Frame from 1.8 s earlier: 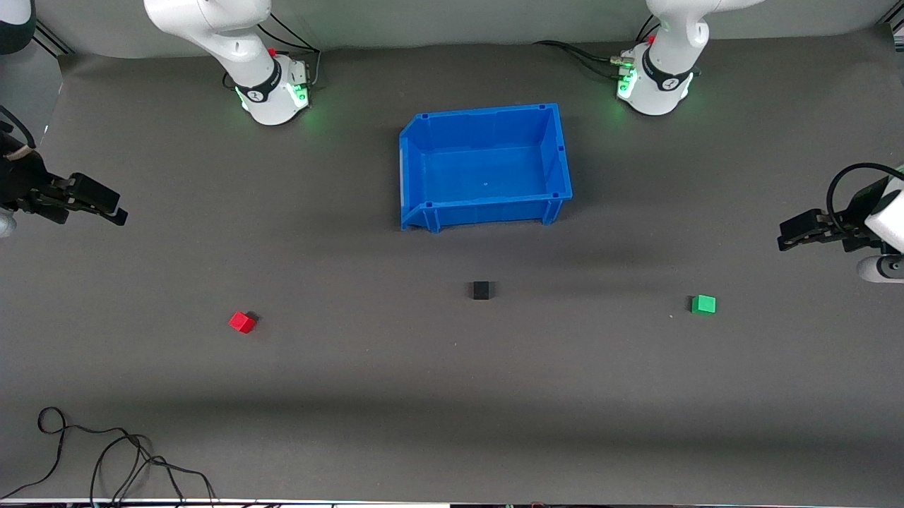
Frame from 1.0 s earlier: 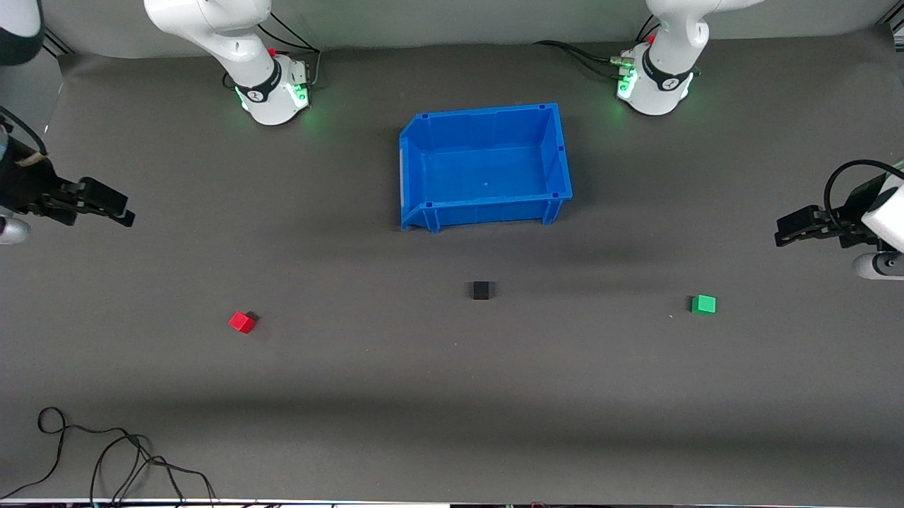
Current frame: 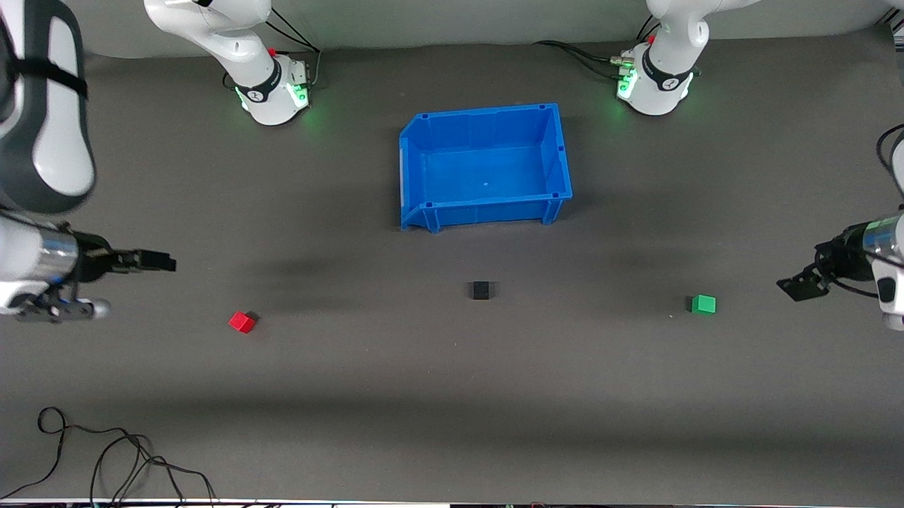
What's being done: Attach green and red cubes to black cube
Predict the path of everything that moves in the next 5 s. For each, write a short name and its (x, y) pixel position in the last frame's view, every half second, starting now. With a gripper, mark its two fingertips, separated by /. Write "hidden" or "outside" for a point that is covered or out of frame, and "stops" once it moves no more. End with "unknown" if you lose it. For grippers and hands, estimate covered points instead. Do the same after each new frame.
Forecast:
red cube: (243, 322) (243, 322) (243, 322) (243, 322) (243, 322) (243, 322) (243, 322) (247, 323) (292, 333) (352, 336) (417, 319)
green cube: (703, 305) (703, 305) (703, 305) (703, 305) (703, 305) (707, 306) (709, 310) (695, 323) (644, 325) (593, 325) (555, 317)
robot's left gripper: (782, 286)/(817, 253) (756, 315)/(761, 272) (721, 326)/(717, 286) (707, 317)/(709, 280) (706, 317)/(707, 285) (711, 313)/(712, 297) (716, 318)/(715, 301) (703, 332)/(701, 314) (657, 335)/(653, 316) (593, 338)/(589, 321) (562, 325)/(559, 308)
robot's right gripper: (131, 269)/(174, 267) (170, 296)/(210, 296) (200, 311)/(231, 316) (214, 319)/(244, 328) (219, 322)/(247, 336) (222, 318)/(249, 335) (230, 317)/(250, 330) (239, 320)/(249, 329) (293, 327)/(300, 340) (359, 334)/(362, 350) (416, 314)/(418, 329)

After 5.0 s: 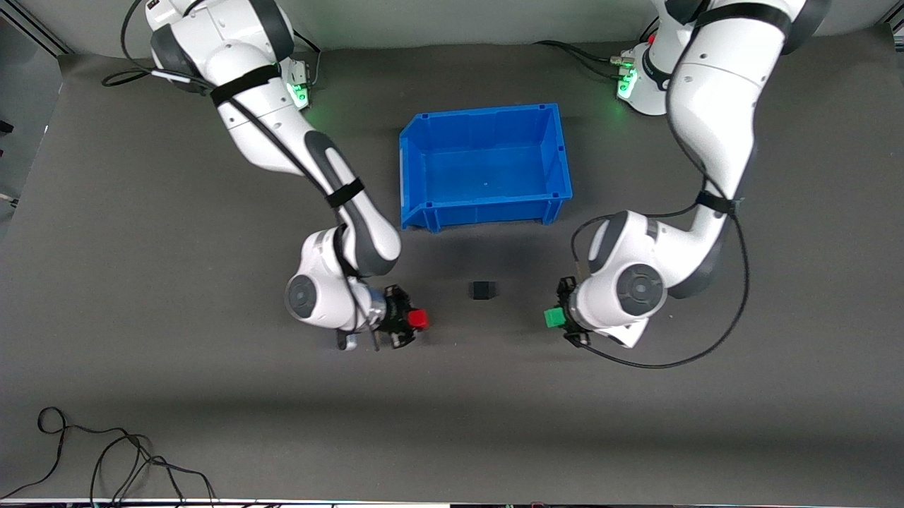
red cube: (417, 319) (437, 306) (457, 294) (463, 293) stops
green cube: (555, 317) (526, 302) (499, 288) stops
robot's left gripper: (563, 325)/(560, 308) (523, 301)/(520, 286) (506, 292)/(504, 276) (506, 294)/(504, 279) (506, 302)/(502, 274) (519, 306)/(514, 268) (592, 301)/(593, 257) (692, 275)/(717, 236) (742, 231)/(791, 214) (770, 216)/(830, 215) (788, 214)/(853, 216)
robot's right gripper: (415, 315)/(417, 330) (446, 293)/(447, 308) (457, 287)/(457, 303) (464, 288)/(464, 303) (468, 286)/(468, 301) (467, 283)/(468, 307) (445, 272)/(449, 313) (313, 233)/(330, 279) (165, 202)/(201, 233) (103, 214)/(153, 225) (102, 215)/(153, 224)

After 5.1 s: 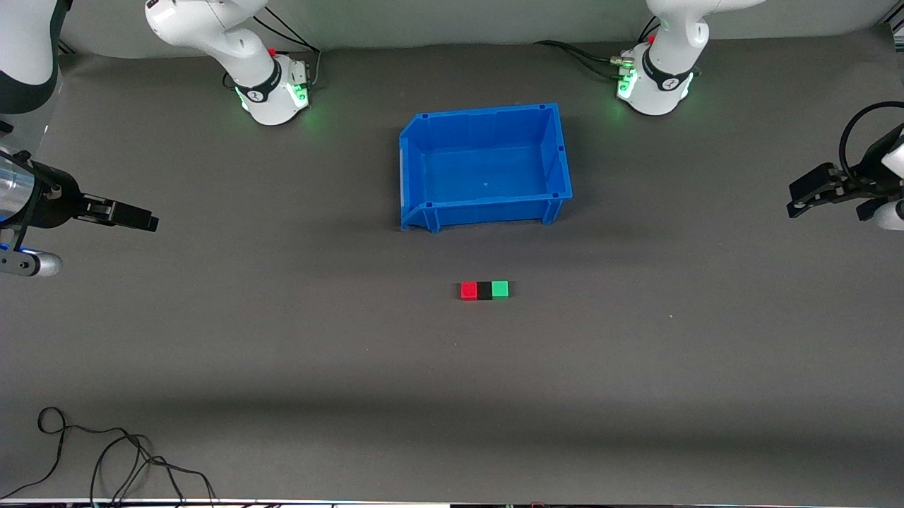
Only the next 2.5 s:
robot's right gripper: (102, 215)/(153, 224) (103, 216)/(154, 225) (90, 221)/(139, 231) (70, 215)/(119, 222) (54, 205)/(110, 206) (56, 207)/(113, 206)

